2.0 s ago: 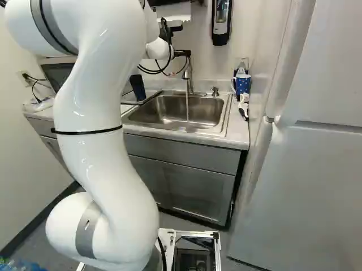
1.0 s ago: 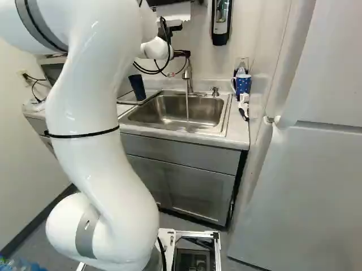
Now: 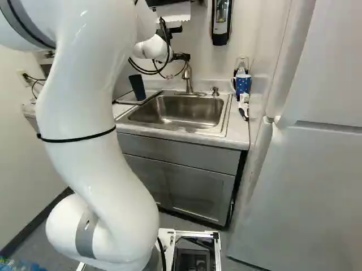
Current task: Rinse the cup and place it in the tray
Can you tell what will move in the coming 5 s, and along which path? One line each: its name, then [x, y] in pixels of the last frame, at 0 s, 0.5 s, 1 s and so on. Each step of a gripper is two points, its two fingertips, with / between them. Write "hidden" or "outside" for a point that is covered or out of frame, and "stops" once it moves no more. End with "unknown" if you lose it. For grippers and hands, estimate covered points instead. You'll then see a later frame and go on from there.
black robot gripper: [166, 56]/[189, 57] [166, 58]/[190, 59] [170, 59]/[195, 61] [173, 60]/[200, 63] [173, 64]/[201, 67] [170, 69]/[201, 73] [167, 77]/[200, 82] [164, 85]/[198, 90] [161, 92]/[196, 96] [158, 98]/[194, 102] [157, 102]/[193, 106]

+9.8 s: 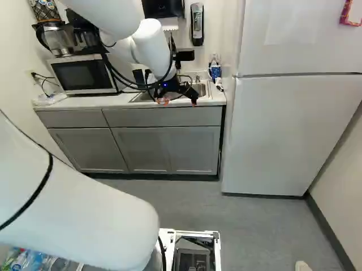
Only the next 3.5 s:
black robot gripper: [157, 102]/[193, 106] [158, 103]/[193, 107] [158, 105]/[193, 108] [159, 106]/[193, 110] [158, 110]/[192, 113] [157, 115]/[189, 118] [156, 121]/[186, 123] [154, 125]/[184, 126]

